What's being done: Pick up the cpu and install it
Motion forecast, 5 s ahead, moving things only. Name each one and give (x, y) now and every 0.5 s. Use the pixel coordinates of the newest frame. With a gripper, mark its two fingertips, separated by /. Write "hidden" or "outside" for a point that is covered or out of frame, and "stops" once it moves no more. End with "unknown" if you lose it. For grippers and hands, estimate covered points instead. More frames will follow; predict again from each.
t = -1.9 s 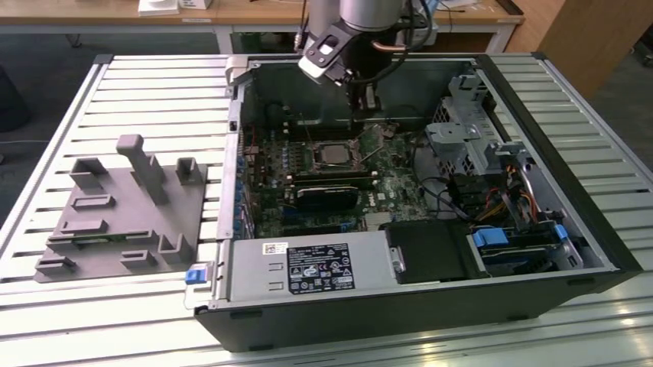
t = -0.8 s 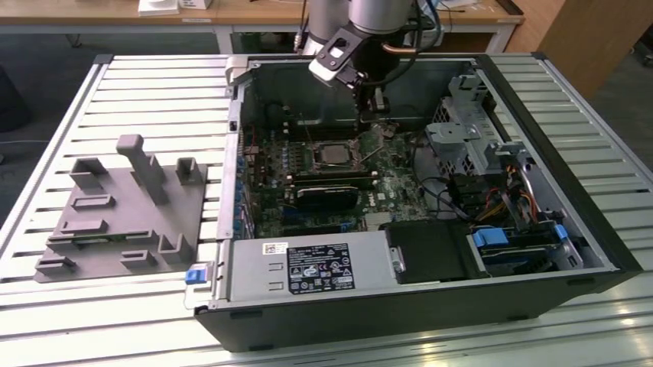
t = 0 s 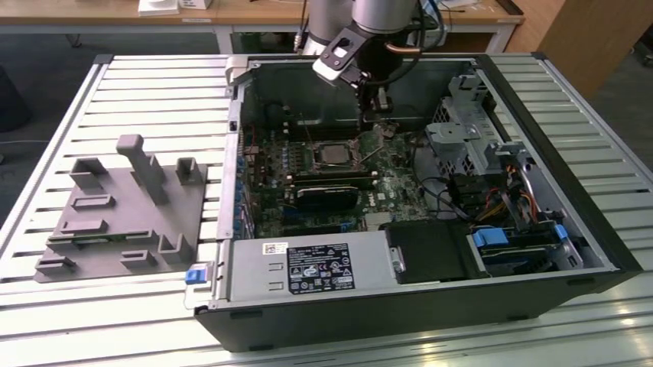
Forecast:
gripper: (365, 134)/(365, 134) (366, 134)/(366, 133) (369, 134)/(369, 133) (372, 134)/(372, 134) (377, 134)/(377, 134) (381, 134)/(381, 133) (384, 134)/(383, 133) (386, 133)/(386, 133) (389, 133)/(389, 133) stops

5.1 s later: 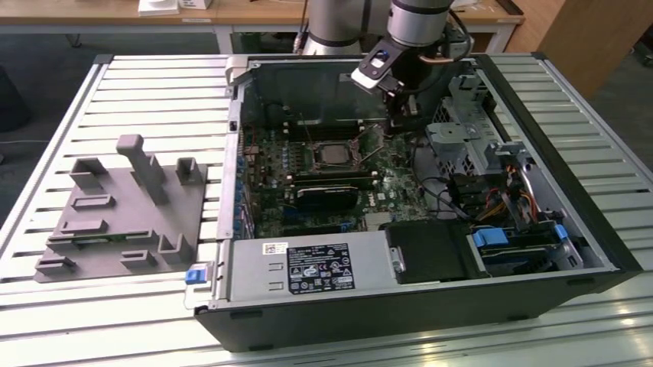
metal CPU socket lever: (372, 154) (372, 154) (370, 153) (368, 152) (365, 151) (363, 150) (361, 150) (359, 150) stops
gripper: (391, 137)/(391, 136) (389, 138)/(389, 138) (384, 138)/(384, 138) (379, 139)/(379, 138) (374, 139)/(374, 139) (368, 140)/(368, 140) (364, 141)/(364, 140) (361, 141)/(361, 141) (360, 142)/(360, 142) (358, 144)/(358, 144) (355, 146)/(355, 146)

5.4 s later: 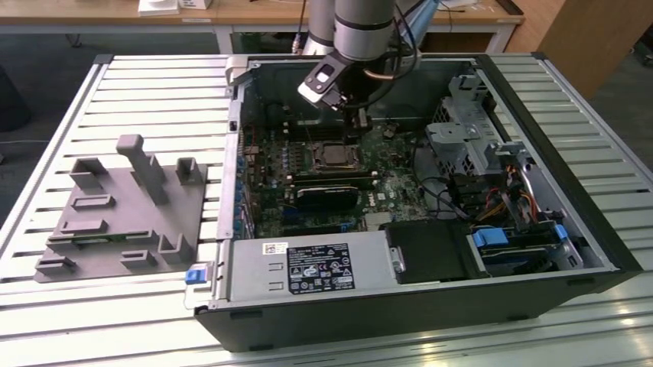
metal CPU socket lever: (353, 152) (351, 153) (349, 154) (347, 155) (346, 156) (344, 157) (343, 159) stops
gripper: (350, 147)/(350, 147) (349, 149)/(349, 149) (345, 152)/(345, 151) (339, 153)/(339, 153) (335, 154)/(335, 154) (331, 155)/(331, 155) (328, 156)/(328, 156) stops

